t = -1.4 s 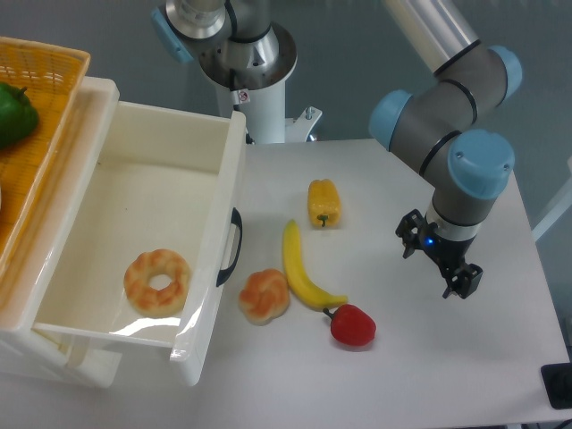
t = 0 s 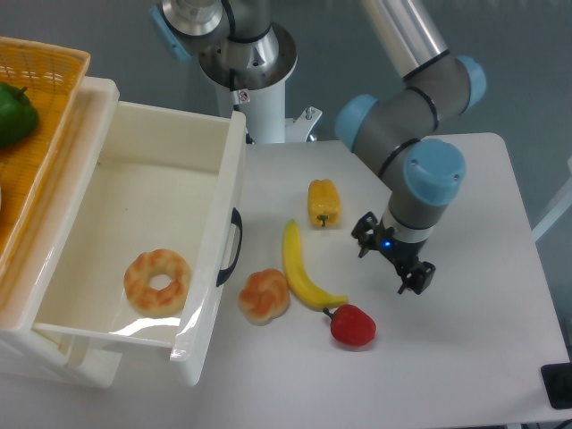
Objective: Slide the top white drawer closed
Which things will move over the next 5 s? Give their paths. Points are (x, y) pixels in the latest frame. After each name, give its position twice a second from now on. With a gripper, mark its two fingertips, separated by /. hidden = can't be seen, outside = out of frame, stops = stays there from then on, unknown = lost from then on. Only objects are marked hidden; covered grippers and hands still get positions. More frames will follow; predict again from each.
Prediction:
white drawer with black handle: (143, 235) (143, 235) (143, 235) (143, 235) (143, 235) (138, 234) (130, 232) (118, 230) (103, 228) (90, 226) (78, 224)
ring-shaped bread: (157, 282) (157, 282) (157, 282) (157, 282) (157, 282) (153, 281) (144, 280) (130, 278) (112, 275) (97, 273) (82, 271)
gripper: (400, 286)/(363, 253) (348, 287)/(325, 272) (294, 265)/(294, 265) (256, 245)/(256, 245) (250, 240)/(250, 240) (238, 234)/(238, 234) (232, 233)/(232, 233) (217, 231)/(217, 231) (202, 227)/(202, 227) (184, 224)/(184, 224) (174, 223)/(174, 223)

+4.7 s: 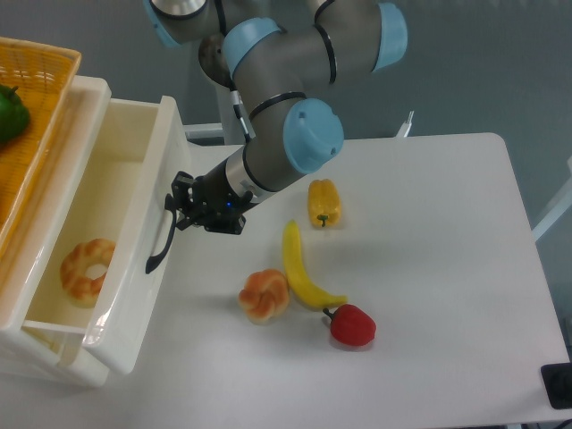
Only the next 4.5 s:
white drawer with black handle: (86, 225) (74, 223) (60, 222) (48, 221) (39, 220) stops
ring-shaped bread: (92, 273) (77, 270) (64, 267) hidden hidden hidden hidden hidden hidden hidden
gripper: (179, 224)/(179, 224) (167, 222)/(167, 222) (149, 221)/(149, 221) (133, 218)/(133, 218) (124, 216)/(124, 216) (141, 235)/(121, 220) (252, 272)/(203, 244) (357, 308)/(306, 284) (423, 308)/(375, 279) (492, 286)/(452, 253)

